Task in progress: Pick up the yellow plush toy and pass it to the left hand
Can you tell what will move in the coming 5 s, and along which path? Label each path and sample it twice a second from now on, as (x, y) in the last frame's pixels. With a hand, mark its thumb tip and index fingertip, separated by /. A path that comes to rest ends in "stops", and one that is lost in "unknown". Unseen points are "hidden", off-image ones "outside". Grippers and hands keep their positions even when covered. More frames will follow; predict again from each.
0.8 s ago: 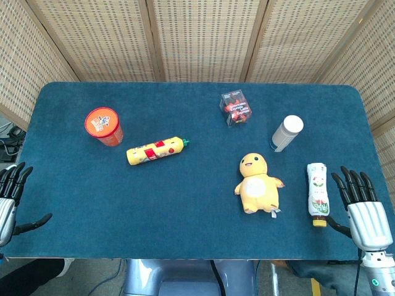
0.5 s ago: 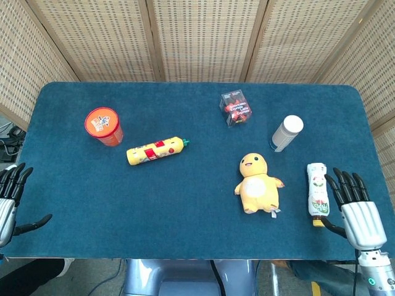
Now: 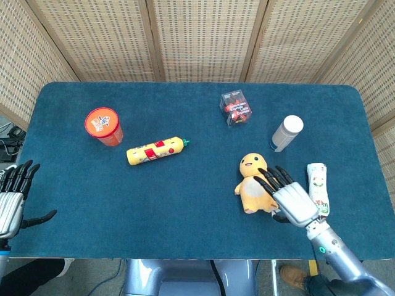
yellow plush toy: (258, 184) (258, 184) (257, 183) (235, 171) (199, 156) (173, 151) (159, 149) (161, 149) (159, 152) (160, 151) (159, 147)
left robot hand: (56, 211)/(39, 165) (57, 209)/(42, 163) (58, 210)/(42, 163) (67, 207)/(52, 160) (79, 188)/(69, 140) (109, 170)/(107, 131) (134, 159)/(138, 134) (149, 165)/(149, 147) (162, 179)/(155, 155) (162, 175)/(154, 152) (162, 168)/(152, 148)
right robot hand: (273, 216)/(254, 177) (260, 207)/(242, 172) (261, 204)/(248, 176) (244, 193)/(231, 166) (212, 181)/(197, 154) (189, 177)/(171, 152) (178, 175)/(158, 151) (180, 174)/(159, 151) (181, 174)/(158, 154) (180, 175)/(160, 154) (182, 172)/(156, 143)

